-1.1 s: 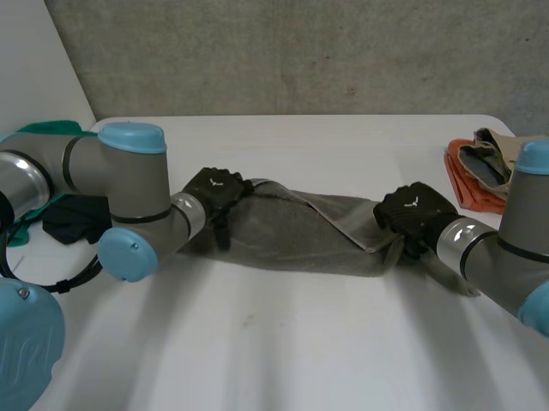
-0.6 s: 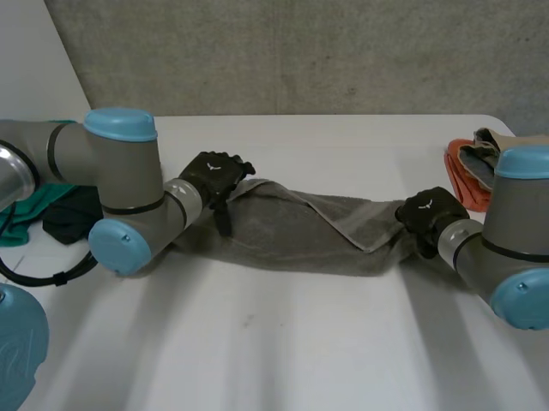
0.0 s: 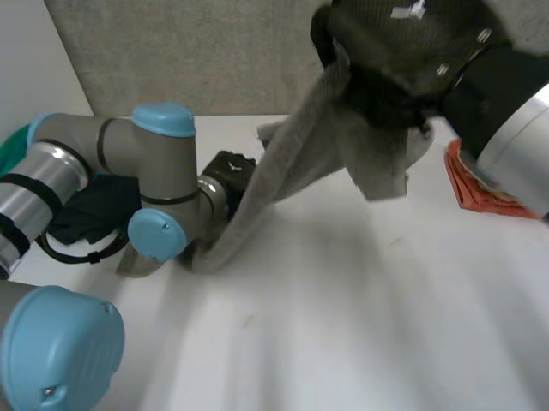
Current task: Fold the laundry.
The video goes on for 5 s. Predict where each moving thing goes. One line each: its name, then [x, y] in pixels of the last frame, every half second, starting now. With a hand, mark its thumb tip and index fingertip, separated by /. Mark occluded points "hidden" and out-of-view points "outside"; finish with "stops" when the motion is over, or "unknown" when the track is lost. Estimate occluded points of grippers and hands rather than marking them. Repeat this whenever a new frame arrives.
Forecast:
gray towel: [287, 171] [300, 201] [296, 193] [291, 210] [278, 232] [273, 231] [264, 225] [282, 106] [282, 89] [268, 210] [270, 207]
left robot hand: [233, 218]/[256, 179] [238, 156]/[250, 134] [280, 243]/[297, 224] [256, 241]/[273, 204] [206, 259]/[219, 205] [168, 225]/[186, 182] [166, 202]/[176, 178] [132, 66]/[145, 46] [158, 79]/[164, 57] [175, 238]/[189, 195] [178, 218]/[192, 176]
right robot hand: [360, 104]/[331, 65] [410, 70]/[389, 39] [348, 39]/[323, 21] [372, 122]/[344, 81] [389, 245]/[353, 193] [418, 255]/[399, 202] [421, 218]/[414, 199] [484, 91]/[468, 62] outside [412, 241]/[392, 218] [424, 229]/[403, 203]

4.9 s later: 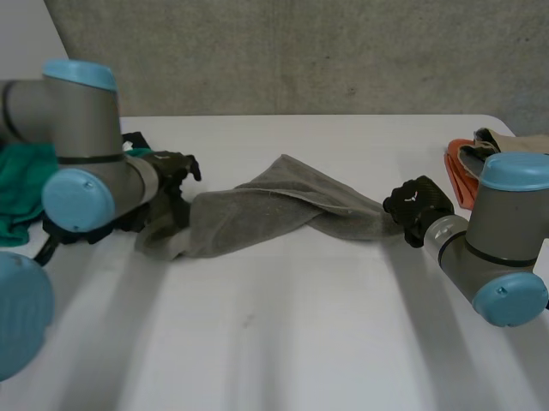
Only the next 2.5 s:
gray towel: [268, 210] [279, 194] [324, 193] [299, 75] [288, 115] [281, 195]
left robot hand: [182, 226]/[198, 179] [164, 184]/[170, 163] [124, 134]/[137, 107] [124, 72]/[130, 48] [134, 139]/[142, 117] [147, 237]/[160, 218]
right robot hand: [413, 244]/[392, 218] [468, 168]/[449, 140] [478, 116]/[455, 91] [466, 52]/[458, 24] [449, 131]/[437, 104] [431, 247]/[410, 222]

